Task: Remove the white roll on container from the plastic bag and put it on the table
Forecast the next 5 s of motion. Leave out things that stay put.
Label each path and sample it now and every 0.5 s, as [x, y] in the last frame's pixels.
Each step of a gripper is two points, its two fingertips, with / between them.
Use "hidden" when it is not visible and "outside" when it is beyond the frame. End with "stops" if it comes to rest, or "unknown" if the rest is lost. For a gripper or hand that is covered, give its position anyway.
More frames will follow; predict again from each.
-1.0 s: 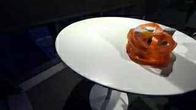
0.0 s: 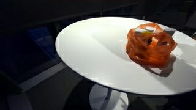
white roll-on container: [164, 40] [164, 40] [164, 40] [164, 40] [164, 40] [164, 40] [164, 40] [164, 34] [165, 25] [166, 12] [168, 7]
black robot gripper: outside outside [172, 9]/[182, 12] [170, 13]/[181, 18] [169, 17]/[181, 23] [166, 23]/[179, 29] [166, 27]/[174, 31] [169, 23]/[174, 25] [172, 12]/[176, 14] outside outside

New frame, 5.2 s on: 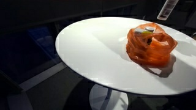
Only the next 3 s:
white roll-on container: [168, 8] [166, 18] [162, 25] [160, 27] stops
black robot gripper: outside [171, 6]/[172, 8] [166, 14]/[167, 16] [164, 13]/[167, 15] [164, 7]/[170, 10] outside outside

